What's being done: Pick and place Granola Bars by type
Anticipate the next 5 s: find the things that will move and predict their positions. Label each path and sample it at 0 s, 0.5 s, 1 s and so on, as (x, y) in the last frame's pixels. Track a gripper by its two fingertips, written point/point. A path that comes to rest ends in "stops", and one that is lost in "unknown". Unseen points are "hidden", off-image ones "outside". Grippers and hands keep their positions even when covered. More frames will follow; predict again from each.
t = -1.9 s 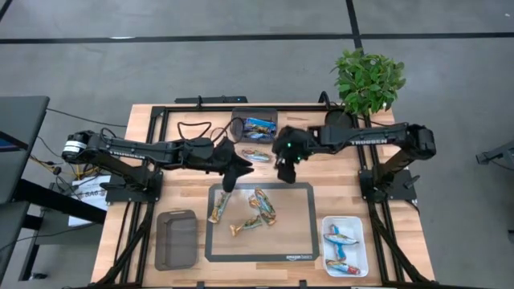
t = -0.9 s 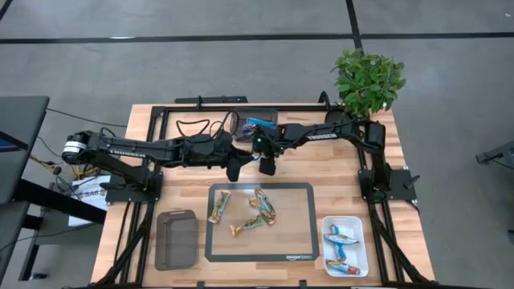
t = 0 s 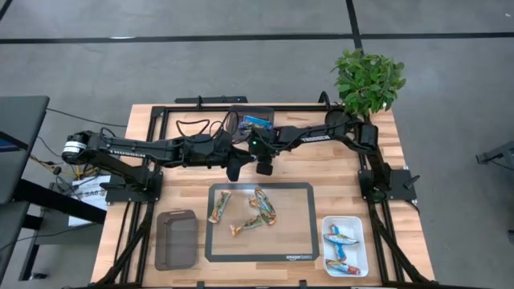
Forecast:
silver granola bar: hidden hidden hidden (305, 195) hidden (343, 251) stops
robot's left gripper: (251, 154)/(254, 158) (252, 165)/(253, 170) (247, 183)/(245, 189) (247, 185)/(244, 192) (247, 185)/(244, 192) (246, 185)/(244, 191) (240, 181)/(239, 187) (237, 180)/(238, 185) (220, 188)/(223, 191) (220, 202)/(224, 205) (217, 205)/(222, 208)
robot's right gripper: (260, 158)/(260, 154) (273, 170)/(273, 168) (304, 182)/(304, 180) (334, 226)/(336, 225) (350, 248)/(352, 246) (319, 237)/(326, 229) (285, 193)/(290, 183) (312, 192)/(313, 185) (313, 201)/(312, 193) (308, 197)/(307, 190) (307, 198)/(306, 191)

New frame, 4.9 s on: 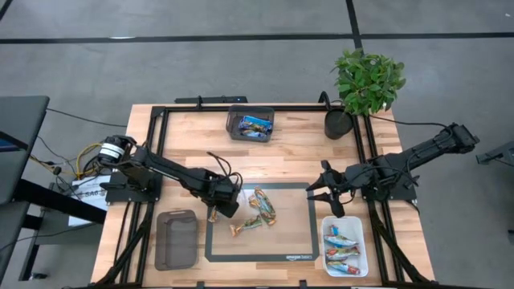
gold granola bar: (218, 207) (216, 209) (195, 223) (177, 238) (179, 243) (187, 242) stops
gold granola bar: (247, 225) (247, 225) (247, 225) (247, 225) (247, 225) (247, 225) (247, 225) (243, 224) (233, 223) (223, 221) (207, 222)
robot's left gripper: (217, 205)/(222, 208) (219, 206)/(219, 206) (204, 217)/(204, 217) (174, 238)/(174, 238) (175, 232)/(179, 238) (215, 220)/(219, 226) (236, 222)/(238, 228) (242, 224)/(244, 230) (243, 226)/(244, 227) (231, 222)/(231, 222) (204, 226)/(204, 226)

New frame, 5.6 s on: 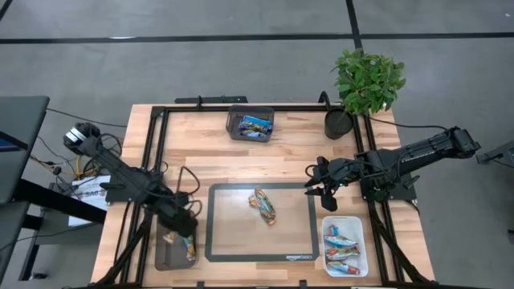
gold granola bar: (262, 210) (262, 210) (262, 210) (262, 210) (262, 210) (262, 210) (262, 210) (261, 206) (251, 207) (208, 225) (186, 236)
robot's left gripper: (179, 230)/(179, 230) (174, 230)/(178, 231) (200, 223)/(205, 225) (244, 201)/(246, 207) (254, 203)/(254, 209) (258, 201)/(256, 206) (261, 199)/(260, 205) (258, 205)/(258, 205) (244, 202)/(244, 202) (200, 221)/(200, 221) (176, 238)/(176, 238)

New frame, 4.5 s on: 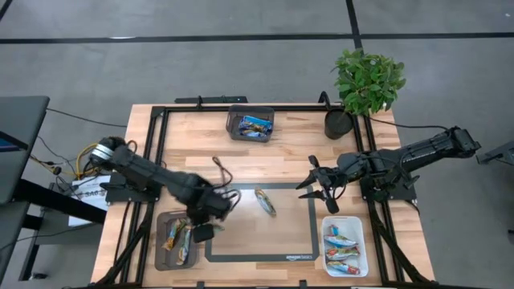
gold granola bar: (208, 225) (186, 236) (178, 247) stops
gold granola bar: (265, 201) (265, 201) (265, 201) (265, 201) (265, 201) (265, 201) (265, 201) (257, 197) (248, 193) (230, 195) (183, 218)
robot's left gripper: (200, 221)/(200, 221) (176, 238)/(176, 238) (168, 235)/(173, 240) (224, 213)/(226, 218) (248, 191)/(246, 197) (259, 183)/(255, 193) (263, 192)/(257, 201) (262, 192)/(258, 198) (259, 190)/(259, 192) (225, 193)/(226, 195) (183, 221)/(184, 222)

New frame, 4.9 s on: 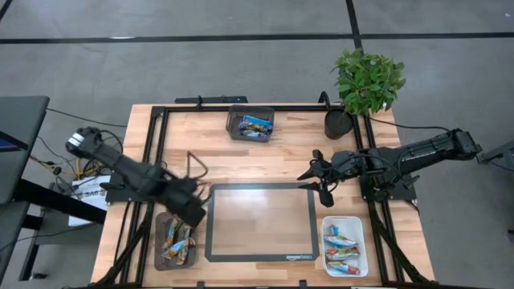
gold granola bar: (184, 215) (180, 231) (179, 237) (181, 233) stops
robot's left gripper: (187, 213)/(189, 214) (173, 241)/(175, 242) (171, 242)/(177, 243) (176, 240)/(185, 243) (237, 200)/(240, 206) (250, 184)/(253, 189) (254, 175)/(256, 182) (257, 191)/(254, 201) (220, 193)/(217, 202) (198, 191)/(193, 201) (201, 172)/(199, 181)
robot's right gripper: (298, 187)/(297, 180) (298, 187)/(297, 180) (298, 187)/(297, 180) (300, 186)/(299, 180) (315, 185)/(314, 178) (325, 175)/(324, 169) (321, 176)/(321, 170) stops

